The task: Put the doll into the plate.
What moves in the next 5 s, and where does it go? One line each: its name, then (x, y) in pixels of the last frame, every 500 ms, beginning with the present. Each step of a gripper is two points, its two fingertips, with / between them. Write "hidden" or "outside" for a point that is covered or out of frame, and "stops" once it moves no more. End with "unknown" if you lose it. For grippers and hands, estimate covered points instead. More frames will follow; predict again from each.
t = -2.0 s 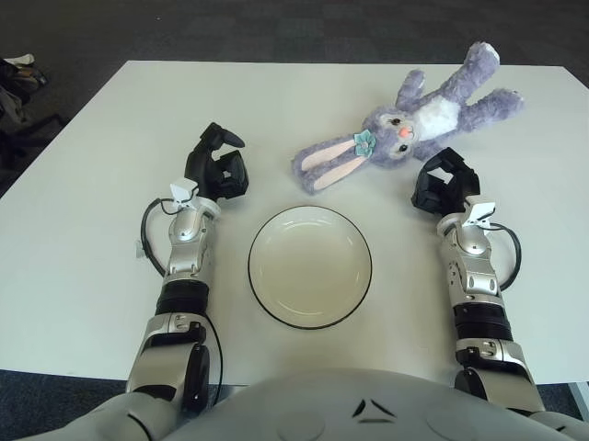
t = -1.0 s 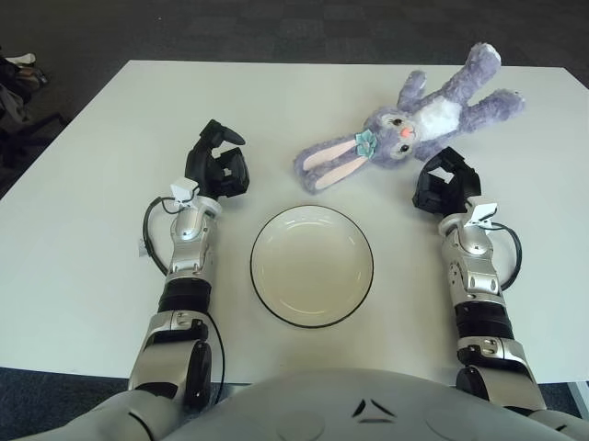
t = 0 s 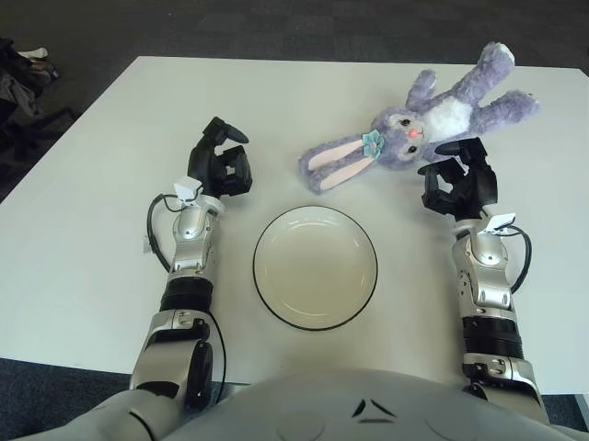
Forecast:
right gripper: (429, 169)/(435, 151) (426, 180)/(442, 145) (433, 186)/(453, 142) (450, 177)/(473, 125) (472, 166)/(497, 104) (457, 164)/(476, 96) (456, 174)/(463, 100) (453, 167)/(459, 84) (450, 161)/(456, 75) (445, 155)/(457, 66) (441, 155)/(451, 66)

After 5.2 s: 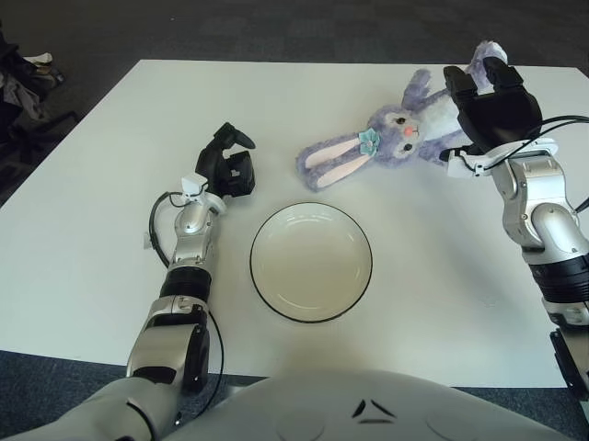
right gripper: (440, 156)/(446, 69) (433, 160)/(431, 77) (423, 164)/(415, 86) (415, 157)/(405, 87) (413, 154)/(403, 89) (413, 152)/(404, 91) (417, 152)/(408, 95) (420, 153)/(411, 99) (420, 156)/(411, 101) stops

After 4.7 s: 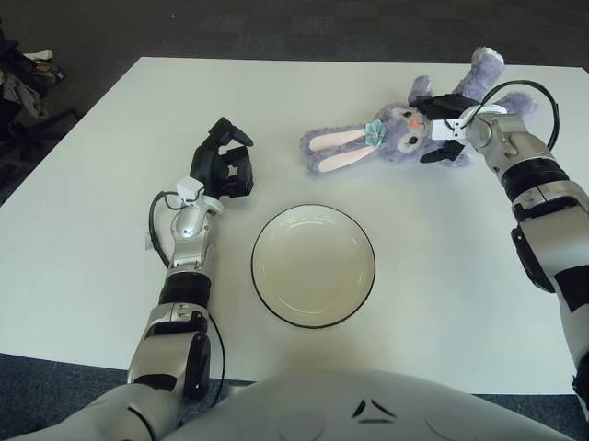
right gripper: (420, 161)/(410, 104) (414, 156)/(408, 102) (410, 151)/(407, 101) (406, 148)/(408, 101) (403, 147)/(409, 102) (402, 146)/(410, 103) (401, 145)/(412, 104) (403, 146)/(413, 105) (407, 147)/(415, 106) (413, 147)/(420, 105) (416, 145)/(422, 98)

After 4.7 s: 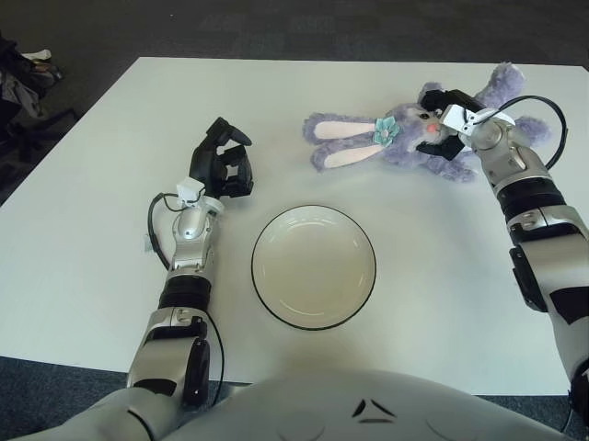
purple plush rabbit doll: (433, 131) (426, 127) (420, 122) (414, 118) (400, 112) (388, 112) (366, 123) (348, 135) (334, 152) (324, 167) (318, 179)
right gripper: (416, 147)/(422, 104) (415, 143)/(422, 93) (415, 139)/(421, 83) (414, 135)/(420, 73) (405, 132)/(407, 62) (398, 133)/(397, 59) (380, 142)/(371, 63) (368, 149)/(353, 67) (360, 157)/(340, 74) (353, 168)/(328, 84) (347, 176)/(319, 94)

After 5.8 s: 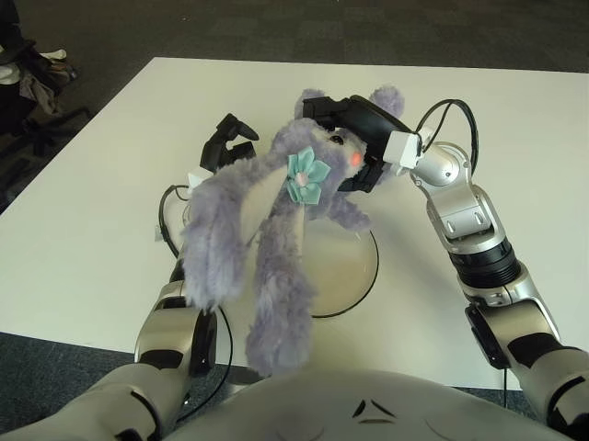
purple plush rabbit doll: (307, 198) (307, 202) (309, 206) (312, 209) (314, 211) (313, 214) (312, 218) (314, 221) (308, 221) (292, 208) (282, 196)
right gripper: (337, 188)/(305, 110) (336, 190)/(302, 112) (337, 191)/(302, 113) (341, 192)/(303, 116) (344, 194)/(303, 118) (346, 195)/(303, 121) (350, 197)/(304, 123) (357, 199)/(306, 125) (358, 198)/(306, 123) (357, 193)/(305, 125) (359, 189)/(303, 130)

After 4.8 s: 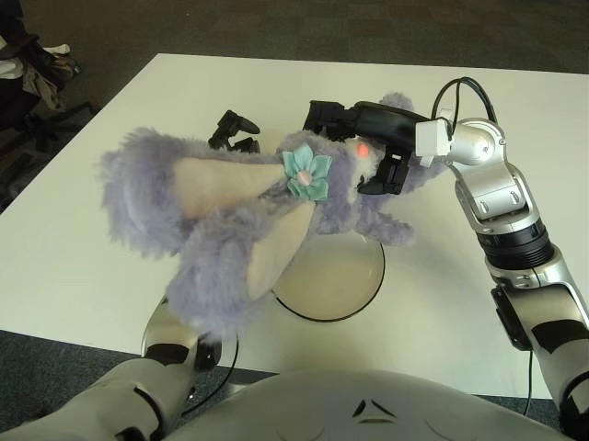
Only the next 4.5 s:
purple plush rabbit doll: (282, 196) (283, 196) (284, 197) (287, 209) (291, 238) (295, 267) stops
right gripper: (357, 189)/(305, 129) (361, 189)/(300, 133) (365, 189)/(295, 138) (370, 193)/(291, 141) (378, 203)/(287, 141) (386, 214)/(283, 141) (386, 209)/(288, 128) (396, 178)/(316, 88) (413, 130)/(363, 35) (409, 133)/(358, 38)

